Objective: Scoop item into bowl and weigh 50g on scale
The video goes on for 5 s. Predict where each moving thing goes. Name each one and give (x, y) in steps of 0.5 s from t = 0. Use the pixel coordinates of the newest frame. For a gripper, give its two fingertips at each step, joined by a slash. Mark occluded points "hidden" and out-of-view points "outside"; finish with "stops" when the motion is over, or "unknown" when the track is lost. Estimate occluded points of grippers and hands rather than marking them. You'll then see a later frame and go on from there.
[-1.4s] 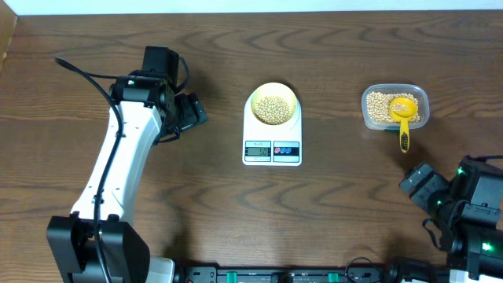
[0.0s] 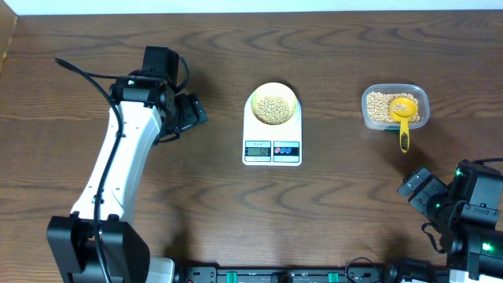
robot's right gripper: (410, 176)/(444, 205) (410, 176)/(444, 205) (411, 177)/(446, 205) (401, 158)/(441, 170) (390, 153)/(434, 157) (385, 154)/(429, 157) (382, 157)/(426, 158) stops

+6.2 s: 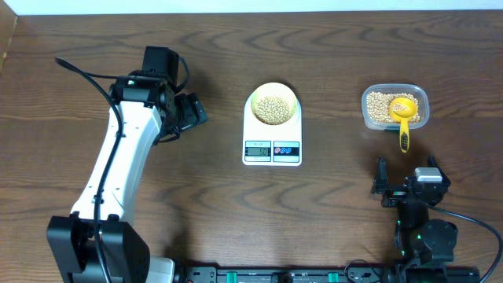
robot's left gripper: (160, 132)/(196, 116) (160, 132)/(196, 116) (160, 132)/(196, 116) (160, 132)/(196, 116) (160, 132)/(196, 116) (155, 113)/(190, 96) (118, 99)/(162, 87) (104, 117)/(152, 107) (92, 129)/(143, 126) (102, 128)/(152, 127) (104, 145)/(152, 139)

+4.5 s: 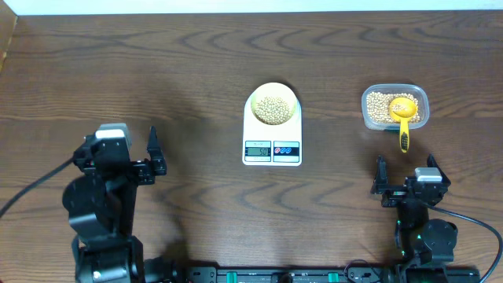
robot's left gripper: (102, 128)/(152, 127) (104, 145)/(152, 139) (107, 156)/(155, 150) (111, 155)/(156, 148) (121, 157)/(162, 150) (136, 161)/(176, 157) stops

